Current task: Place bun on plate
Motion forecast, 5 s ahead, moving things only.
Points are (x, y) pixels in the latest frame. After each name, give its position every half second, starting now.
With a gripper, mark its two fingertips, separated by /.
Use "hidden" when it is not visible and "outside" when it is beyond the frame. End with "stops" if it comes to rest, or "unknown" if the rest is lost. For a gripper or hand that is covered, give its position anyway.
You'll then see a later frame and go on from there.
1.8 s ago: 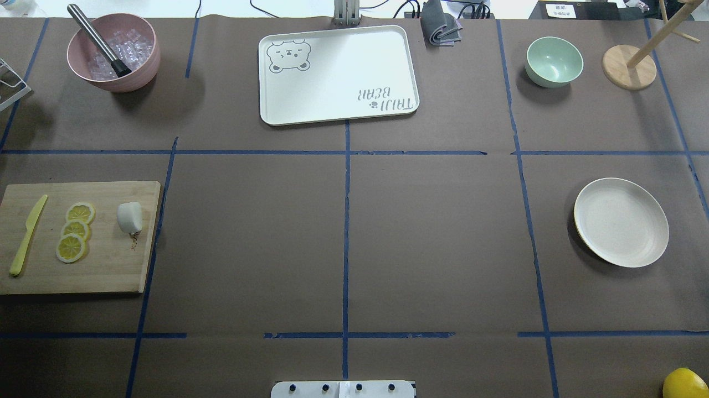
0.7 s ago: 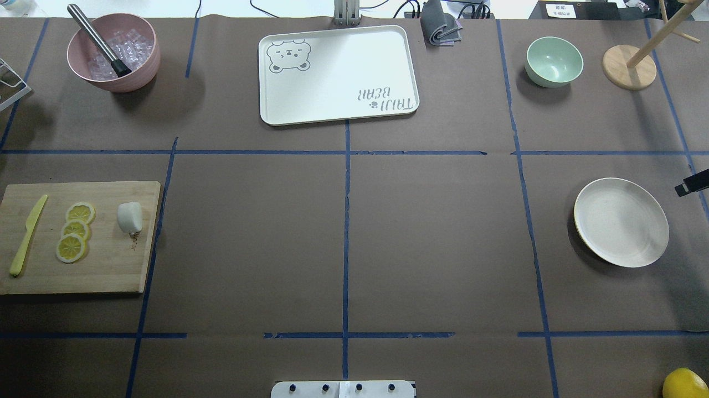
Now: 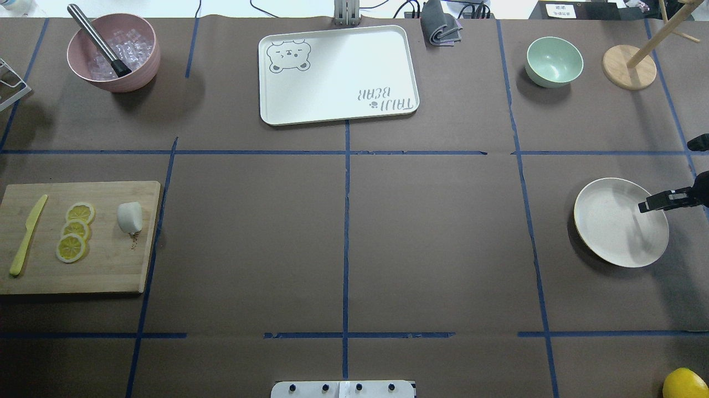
round white plate: (622, 222) (610, 215) (549, 190) (463, 177) (374, 191) (341, 215) stops
robot's right gripper: (639, 208)/(665, 205) (646, 207)/(648, 206) (608, 186)/(610, 186) (504, 171)/(505, 171) (413, 196)/(415, 196) (383, 218)/(385, 218) (378, 215)/(400, 219) (425, 178)/(467, 182) (527, 152)/(569, 144) (689, 155)/outside outside

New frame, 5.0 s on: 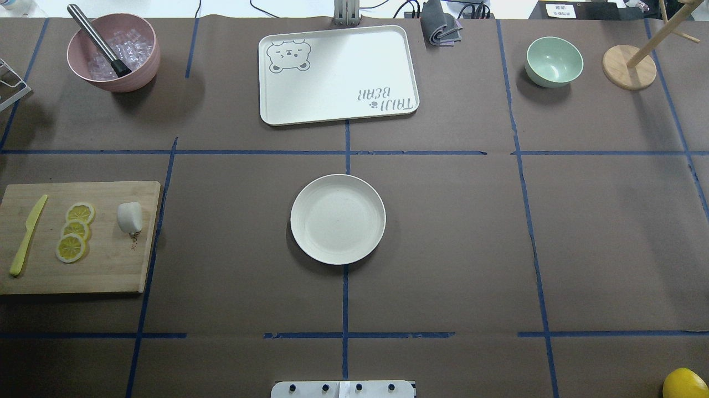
small white bun: (130, 218) (130, 218) (130, 218) (130, 218) (130, 218) (130, 218) (186, 215) (243, 213) (301, 210) (314, 214) (324, 219)
robot's left gripper: outside outside outside (48, 171)/(88, 175) (89, 194)/(130, 192) (110, 211)/(146, 209) (128, 212)/(138, 212) (179, 197)/(187, 196) (288, 205)/(295, 203) (329, 216)/(338, 213) (322, 223)/(353, 213)

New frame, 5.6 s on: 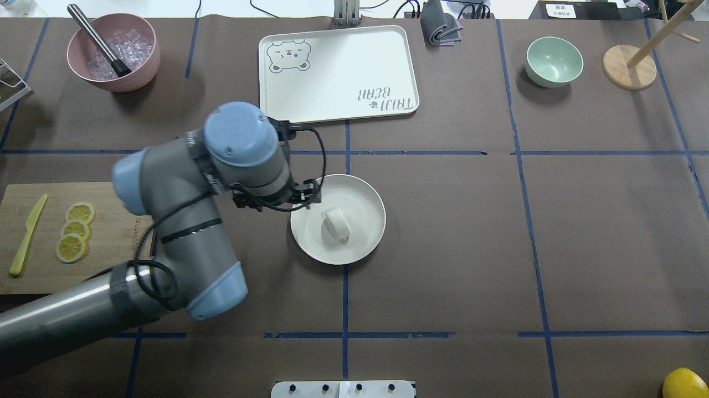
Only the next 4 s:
robot's left gripper: (266, 207)/(309, 205) (133, 167)/(175, 179) outside/(7, 150) outside outside outside outside stops

